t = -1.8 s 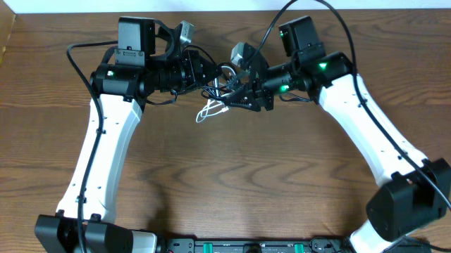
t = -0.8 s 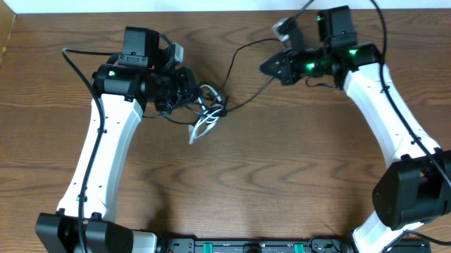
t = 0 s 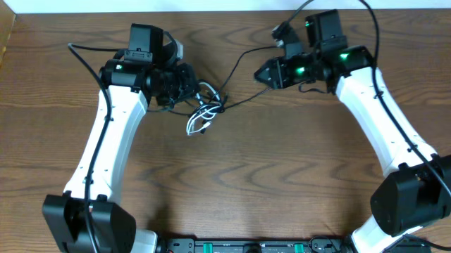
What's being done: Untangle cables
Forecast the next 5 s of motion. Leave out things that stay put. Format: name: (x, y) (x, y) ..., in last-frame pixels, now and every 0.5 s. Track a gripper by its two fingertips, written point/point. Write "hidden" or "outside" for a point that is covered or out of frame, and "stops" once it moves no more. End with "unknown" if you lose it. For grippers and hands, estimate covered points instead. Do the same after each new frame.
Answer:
white cable: (204, 112) (220, 114) (219, 114) (219, 112) (225, 107) (218, 113) (215, 114) (214, 114) (214, 115) stops
long black cable: (225, 89) (227, 98) (226, 98) (226, 98) (230, 98) (232, 97) (231, 97) (229, 98) (225, 99) (221, 100) (220, 100)
short black cable: (199, 105) (213, 99) (212, 100) (213, 100) (219, 105) (210, 110) (206, 111) stops
robot's left gripper: (198, 88)/(199, 87) (221, 85)/(222, 84) (219, 84)/(219, 84) (221, 86)/(222, 86) (216, 93)/(217, 93) (212, 95)/(213, 94) stops
robot's right gripper: (254, 76)/(263, 74) (229, 100)/(238, 86) (227, 108)/(232, 91) (225, 106)/(226, 100) (245, 84)/(245, 84) (285, 69)/(285, 69) (297, 73)/(300, 73) (258, 84)/(271, 77) (226, 107)/(237, 90) (222, 111)/(231, 94) (217, 114)/(223, 96)

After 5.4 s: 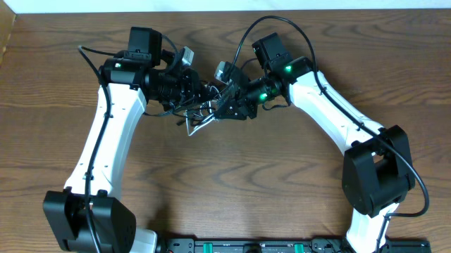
white cable: (204, 115) (216, 114) (211, 119) (204, 126) (218, 145) stops
long black cable: (216, 98) (215, 103) (219, 100) (214, 101) (230, 114) stops
short black cable: (199, 108) (204, 115) (200, 118) (192, 119) (216, 137) (216, 138) (216, 138) (216, 138) (216, 138) (215, 137) (213, 136)
robot's left gripper: (210, 97)/(211, 97) (210, 97)/(211, 96) (210, 97)/(211, 96) (207, 101)/(208, 101) (207, 111)/(226, 114) (212, 113)/(230, 116) (212, 124)/(229, 127) (208, 126)/(223, 130) (211, 129)/(220, 131) stops
robot's right gripper: (214, 114)/(217, 106) (230, 95)/(230, 95) (261, 82)/(261, 82) (276, 82)/(276, 82) (299, 70)/(308, 71) (299, 71)/(315, 72) (300, 71)/(317, 72) stops

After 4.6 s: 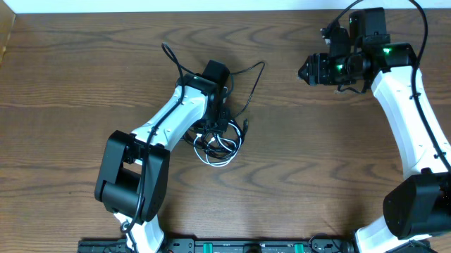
white cable: (218, 145) (216, 146) (216, 146) (211, 144) (208, 143) (203, 134) (214, 107) (222, 91) (222, 90) (215, 93) (205, 95)
long black cable: (229, 114) (227, 114) (227, 114) (224, 113) (223, 113) (217, 107) (210, 105) (208, 104) (208, 104) (206, 104) (204, 104)
short black cable: (215, 137) (212, 136) (212, 136) (207, 135) (205, 134) (197, 123) (202, 99) (208, 85) (208, 83) (202, 86) (192, 91)
robot's left gripper: (210, 128)/(220, 130) (207, 127)/(217, 129) (206, 125)/(217, 127) (197, 124)/(207, 126) (199, 126)/(203, 127) (199, 121)/(200, 121) (200, 78)/(201, 77) (211, 65)/(211, 65) (213, 62)/(213, 62) (213, 60)/(213, 60) (209, 58)/(209, 58)
robot's right gripper: (299, 73)/(318, 73) (299, 74)/(318, 74) (299, 75)/(319, 75) (299, 76)/(319, 75) (295, 77)/(316, 76) (261, 84)/(280, 80) (232, 79)/(247, 74) (219, 79)/(230, 75) (213, 78)/(224, 74) (206, 81)/(214, 78) (208, 79)/(208, 79)

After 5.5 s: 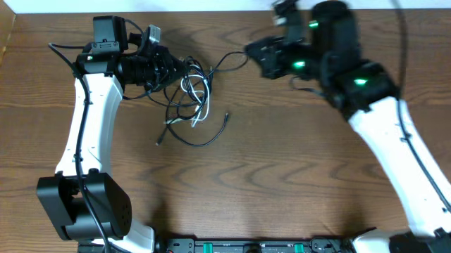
white cable: (195, 97) (202, 96) (208, 95) (227, 100) (252, 101) (246, 104) (236, 107) (210, 119) (198, 124) (197, 123) (209, 120)
long black cable: (201, 103) (201, 105) (201, 106) (206, 107) (215, 99) (219, 97) (216, 100) (204, 108) (195, 116) (194, 118) (201, 119)
short black cable: (182, 96) (186, 94) (191, 92) (210, 83) (204, 69) (186, 70) (189, 61) (178, 48) (173, 48) (175, 48) (192, 48)
robot's left gripper: (188, 69)/(189, 69) (189, 70)/(189, 69) (197, 67)/(197, 67) (200, 66)/(201, 65) (160, 46)/(161, 46) (125, 42)/(125, 41) (152, 16)/(152, 15) outside outside outside (140, 15)/(140, 14)
robot's right gripper: (244, 50)/(244, 50) (239, 69)/(246, 68) (219, 81)/(229, 80) (219, 93)/(225, 93) (285, 91)/(291, 93) (295, 88)/(302, 89) (248, 82)/(261, 78) (224, 73)/(237, 60) (192, 91)/(203, 71) (178, 94)/(185, 84) (219, 66)/(219, 66)

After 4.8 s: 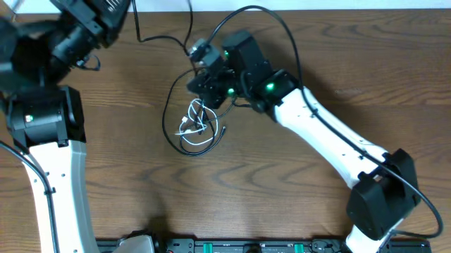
white cable: (197, 122) (225, 116) (254, 111) (266, 109) (267, 112) (270, 118) (272, 121) (273, 123) (274, 125) (264, 128) (250, 131)
long black cable: (194, 117) (212, 122) (231, 126) (239, 127) (241, 126) (242, 127) (243, 128) (243, 128) (244, 129) (245, 124) (242, 120)
short black cable: (176, 46) (215, 51) (254, 56) (276, 63) (285, 68) (285, 69) (284, 69) (284, 70) (283, 70) (306, 54) (341, 32)
robot's left gripper: outside (140, 33)/(141, 32) (148, 58)/(158, 54) (168, 77)/(190, 75) (225, 69)/(245, 76) (254, 76)/(267, 82) (261, 80)/(271, 89) (266, 89)/(268, 91) (267, 90)/(268, 90) (240, 87)/(241, 87) (203, 90)/(204, 90)
robot's right gripper: (192, 85)/(192, 85) (254, 15)/(254, 15) (275, 20)/(275, 20) (285, 27)/(285, 27) (275, 34)/(275, 34) (270, 41)/(270, 41) (267, 42)/(267, 42) (265, 42)/(265, 42) (264, 43)/(264, 43) (310, 27)/(310, 27) outside

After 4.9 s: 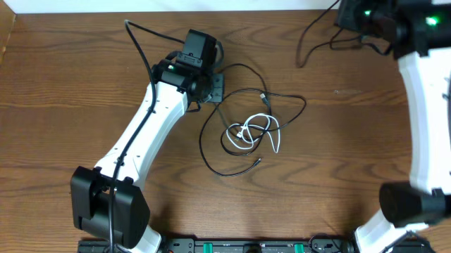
white cable: (254, 131) (239, 131) (235, 131) (235, 131) (235, 131) (235, 131) (235, 131) (235, 131) (230, 129) (226, 129) (230, 134)
long black cable: (245, 119) (233, 120) (228, 120) (228, 120) (228, 120) (228, 120) (228, 120) (228, 120) (226, 116) (223, 114) (219, 119)
short black cable: (328, 37) (391, 26) (431, 65) hidden (437, 53) (431, 51) (429, 49) stops
robot's left gripper: (211, 90)/(212, 90) (175, 93)/(176, 93) (173, 93)/(174, 93) (173, 93)/(174, 93) (173, 92)/(175, 92) (173, 92)/(175, 92) (173, 92)/(175, 92) (173, 92)/(175, 92) (168, 80)/(169, 80) (163, 72)/(164, 72) (158, 77)/(164, 76)
robot's right gripper: (343, 9)/(343, 9) outside outside outside outside outside outside outside outside (380, 6)/(417, 14) (357, 16)/(393, 22)

